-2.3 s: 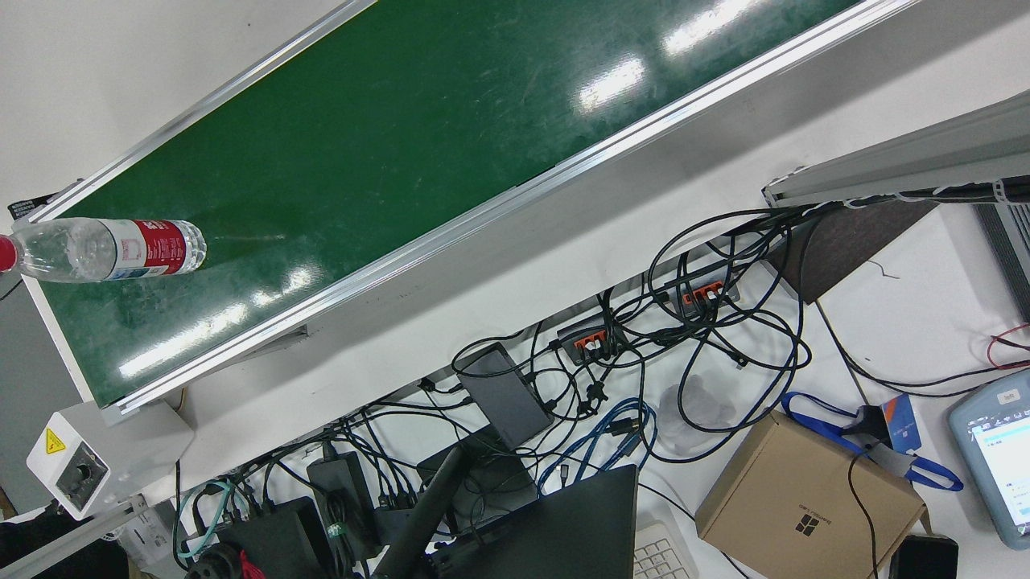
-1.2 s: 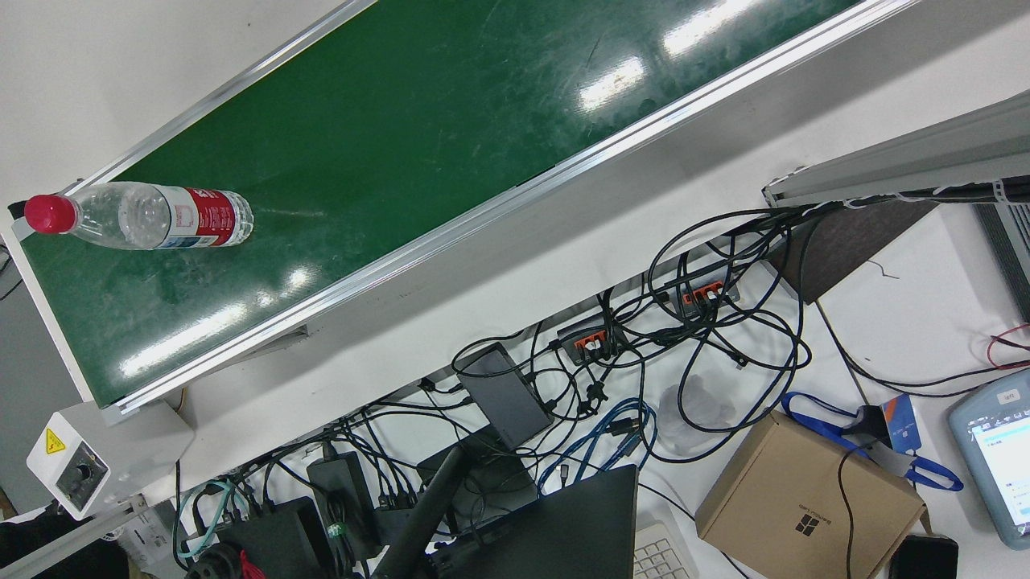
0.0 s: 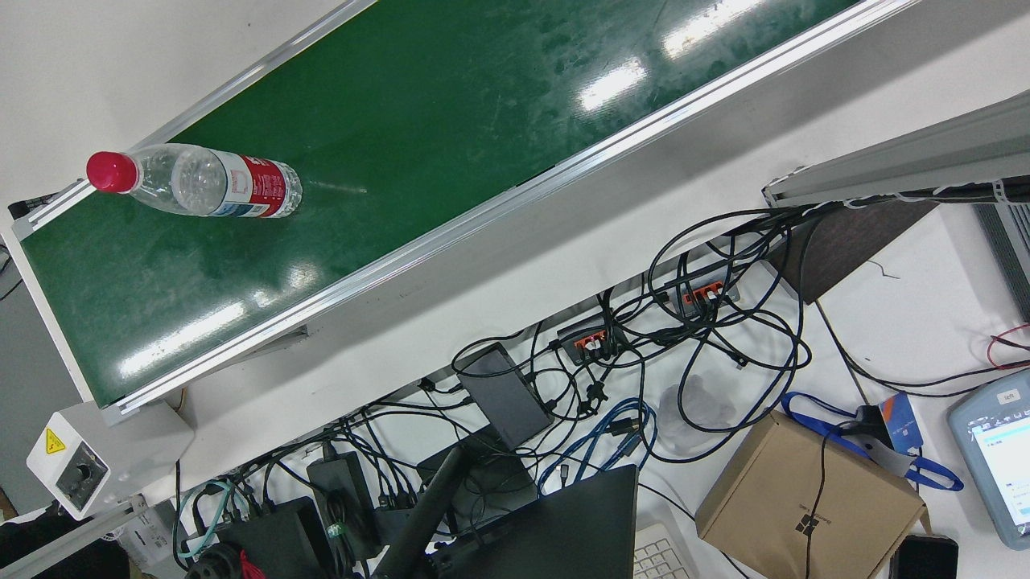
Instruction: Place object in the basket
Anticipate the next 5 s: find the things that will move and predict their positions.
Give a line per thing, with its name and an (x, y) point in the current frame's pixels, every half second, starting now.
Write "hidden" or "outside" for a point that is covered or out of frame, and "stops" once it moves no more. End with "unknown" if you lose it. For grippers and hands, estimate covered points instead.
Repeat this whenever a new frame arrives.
clear water bottle with red cap: (200, 182) (225, 166) (251, 149) (280, 132) (310, 114) (339, 95) (368, 76) (397, 57) (430, 38) (462, 19) (495, 7)

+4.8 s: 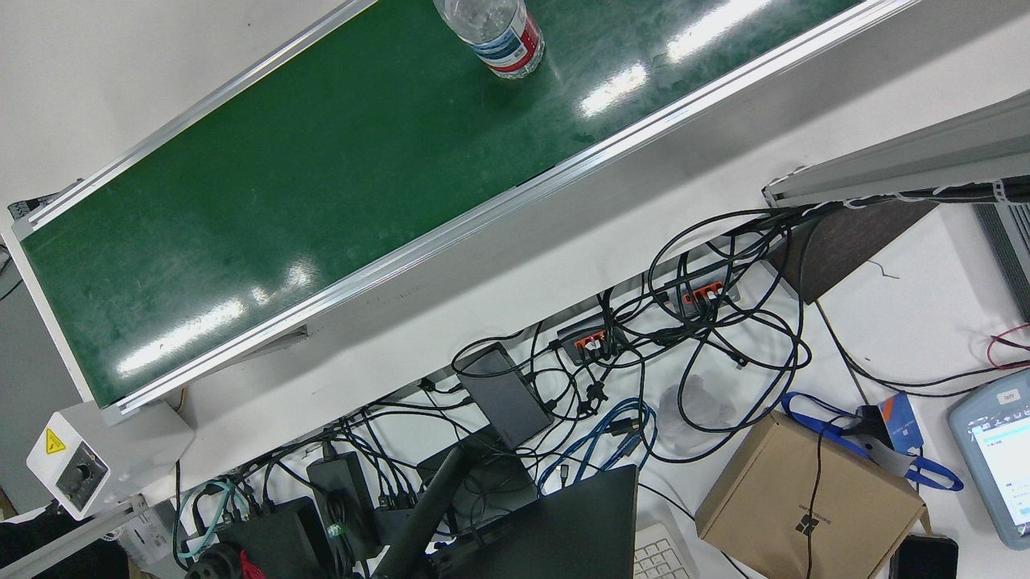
clear water bottle with red cap: (481, 8) (516, 6) (553, 5) (590, 4) (624, 3) hidden hidden hidden hidden hidden hidden

